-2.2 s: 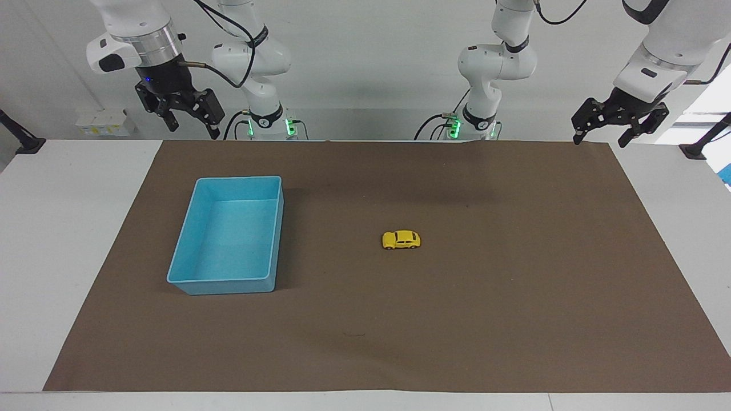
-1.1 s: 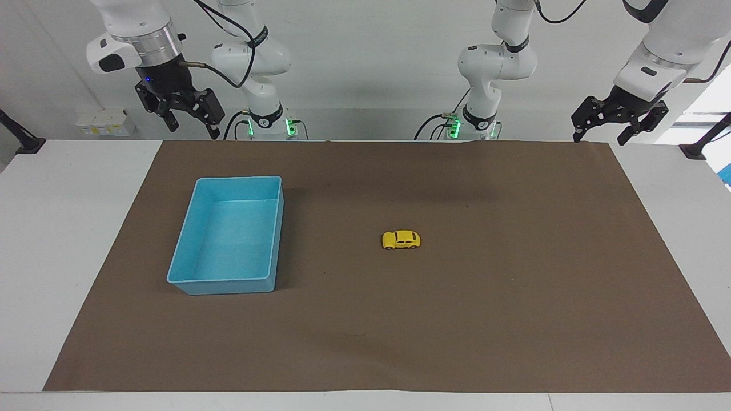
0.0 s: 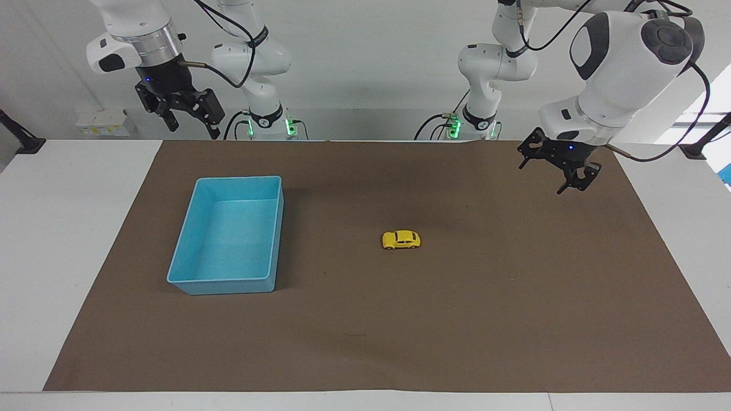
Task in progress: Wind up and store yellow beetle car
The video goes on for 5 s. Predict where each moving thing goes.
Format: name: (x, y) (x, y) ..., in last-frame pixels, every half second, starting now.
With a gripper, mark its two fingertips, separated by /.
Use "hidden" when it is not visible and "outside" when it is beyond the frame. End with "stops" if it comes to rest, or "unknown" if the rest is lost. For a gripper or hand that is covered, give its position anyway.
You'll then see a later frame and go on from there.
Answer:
yellow beetle toy car: (401, 240) (401, 240) (401, 240) (401, 240) (401, 240) (401, 239) (401, 238) (410, 238) (431, 240) (449, 243) (464, 244)
robot's left gripper: (525, 167)/(560, 189) (510, 191)/(531, 222) (466, 217)/(479, 248) (425, 226)/(431, 253) (399, 230)/(404, 255) (394, 227)/(400, 252) (396, 231)/(399, 242) (406, 232)/(409, 244) (426, 235)/(429, 246) (443, 237)/(447, 249) (462, 239)/(465, 251)

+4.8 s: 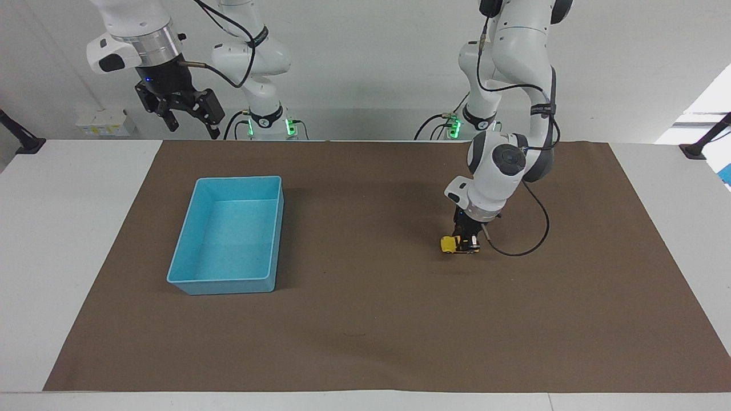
yellow beetle toy car: (460, 244) (469, 244) (418, 244) (300, 247) stops
robot's left gripper: (456, 238)/(460, 251) (468, 237)/(473, 254) (479, 222)/(495, 249) (509, 222)/(540, 245) (548, 207)/(587, 221) (566, 176)/(608, 184) (564, 165)/(606, 172) (575, 153)/(617, 159) stops
robot's right gripper: (176, 128)/(215, 136) (176, 128)/(215, 136) (176, 128)/(215, 136) (176, 128)/(215, 136) (176, 128)/(215, 136) (176, 128)/(215, 136) (176, 128)/(215, 136) (176, 128)/(215, 136) (178, 128)/(217, 136) (197, 131)/(240, 130) (205, 140)/(244, 122)

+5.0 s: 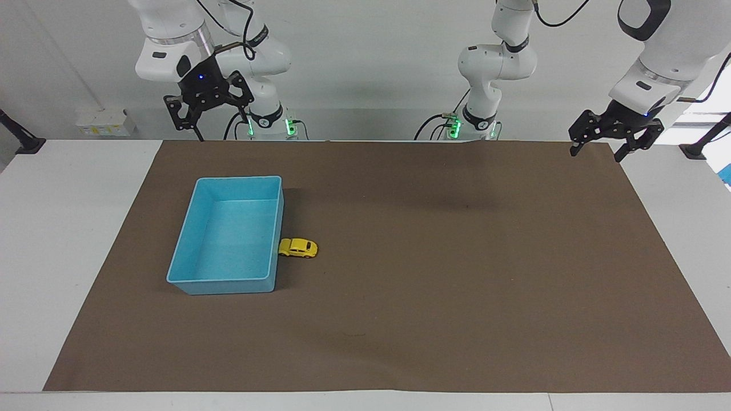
yellow beetle toy car: (298, 248) (298, 248) (298, 248) (298, 248) (298, 248) (298, 248) (298, 248) (298, 250) (316, 249) (313, 244) (300, 236)
robot's right gripper: (203, 139)/(244, 122) (229, 155)/(257, 130) (268, 185)/(282, 157) (283, 218)/(293, 191) (286, 241)/(295, 214) (291, 257)/(299, 231) (291, 258)/(298, 235) (295, 253)/(298, 242) (312, 252)/(315, 241) (310, 246)/(314, 235) (295, 241)/(300, 229)

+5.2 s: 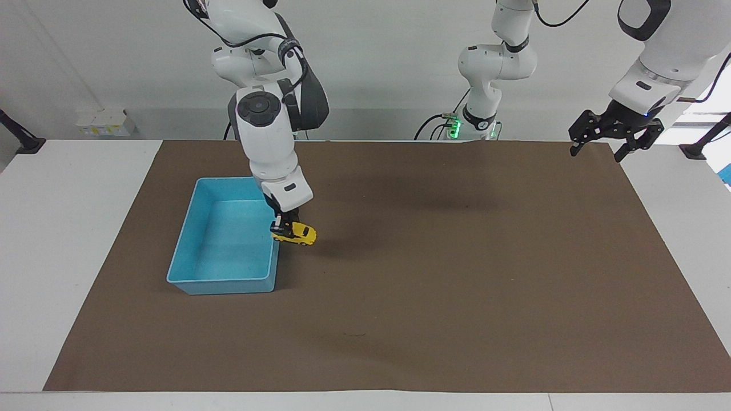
yellow beetle toy car: (294, 233) (270, 225) (232, 226) (236, 225) (238, 231) (238, 235) stops
robot's right gripper: (290, 236)/(294, 224) (265, 228)/(267, 215) (228, 229)/(230, 217) (234, 227)/(236, 215) (235, 232)/(236, 221) (236, 239)/(238, 226) (234, 242)/(238, 216) (221, 231)/(231, 202) (209, 207)/(237, 182) (205, 170)/(243, 159) (205, 162)/(244, 156)

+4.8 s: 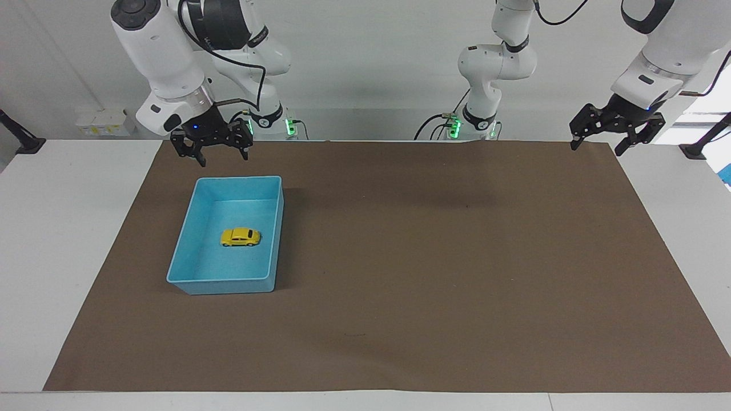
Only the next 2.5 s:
robot's right gripper: (206, 164)/(245, 158) (199, 163)/(238, 158) (184, 167)/(224, 163) (186, 159)/(228, 156) (188, 153)/(228, 150) (191, 150)/(231, 147)

